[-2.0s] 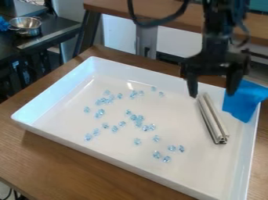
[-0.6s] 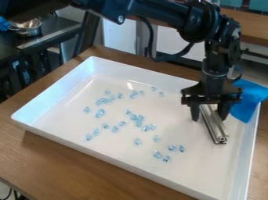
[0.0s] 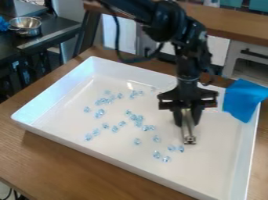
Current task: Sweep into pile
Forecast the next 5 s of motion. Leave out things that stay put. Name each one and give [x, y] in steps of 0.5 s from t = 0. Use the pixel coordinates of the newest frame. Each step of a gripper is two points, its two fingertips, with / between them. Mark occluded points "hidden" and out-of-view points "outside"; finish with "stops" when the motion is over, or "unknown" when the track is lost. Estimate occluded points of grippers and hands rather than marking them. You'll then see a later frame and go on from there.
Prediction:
silver aluminium bar: [188, 119] [152, 117] [98, 119] [71, 110] [121, 84] [148, 107] [175, 130] [167, 136] [135, 130] [99, 124] [67, 116]
light blue beads: [128, 117] [124, 118] [108, 119] [91, 117] [89, 117] [89, 117] [88, 117] [86, 117] [83, 116] [79, 115] [76, 114]
black robot gripper: [180, 127]/[196, 125] [145, 125]/[160, 123] [93, 128]/[108, 124] [64, 119]/[81, 115] [116, 95]/[132, 88] [142, 115]/[159, 112] [167, 136]/[185, 135] [159, 140]/[176, 141] [127, 133]/[144, 135] [90, 125]/[107, 128] [59, 116]/[77, 119]

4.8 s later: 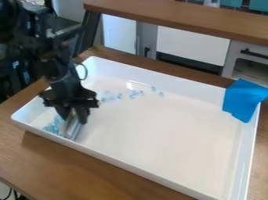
silver aluminium bar: [75, 119] [68, 108] [111, 90] [149, 94] [160, 97] [155, 97] [143, 99] [120, 95] [98, 100] [81, 114] [111, 94]
light blue beads: [77, 114] [76, 114] [76, 114] [76, 114] [77, 113] [77, 113] [76, 113] [74, 113] [70, 116] [67, 117] [67, 117]
black robot gripper: [66, 121]/[83, 124] [61, 108]/[79, 111] [104, 92]/[122, 94] [142, 99]/[158, 100] [152, 103]/[168, 104] [148, 103]/[163, 104] [137, 104]/[151, 103] [116, 103]/[130, 99] [95, 111]/[108, 102] [78, 126]/[92, 114] [106, 104]/[121, 96]

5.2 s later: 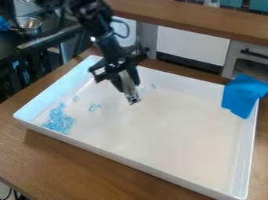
silver aluminium bar: [127, 83] [140, 88] [148, 91] [155, 95] [159, 97] [153, 99] [134, 97] [119, 96] [105, 99] [89, 108] [77, 115]
light blue beads: [67, 117] [67, 117] [67, 117] [67, 117] [67, 117] [66, 117] [66, 117] [65, 117] [63, 119] [58, 121] [53, 122]
black robot gripper: [122, 92]/[137, 85] [133, 96]/[149, 94] [141, 99]/[157, 98] [149, 103]/[164, 102] [153, 105]/[168, 105] [147, 106]/[162, 105] [128, 104]/[143, 101] [115, 105]/[129, 99] [101, 109]/[114, 100] [86, 118]/[99, 109] [73, 126]/[86, 115]

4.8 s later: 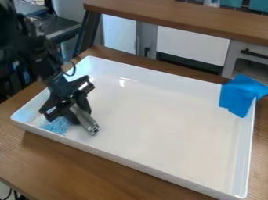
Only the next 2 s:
silver aluminium bar: [80, 114] [72, 118] [100, 91] [142, 87] [164, 91]
light blue beads: [55, 122] [50, 123] stops
black robot gripper: [76, 124]/[90, 114] [67, 129]/[81, 117] [95, 101]/[108, 89] [135, 95]/[150, 85] [156, 99]/[172, 91]

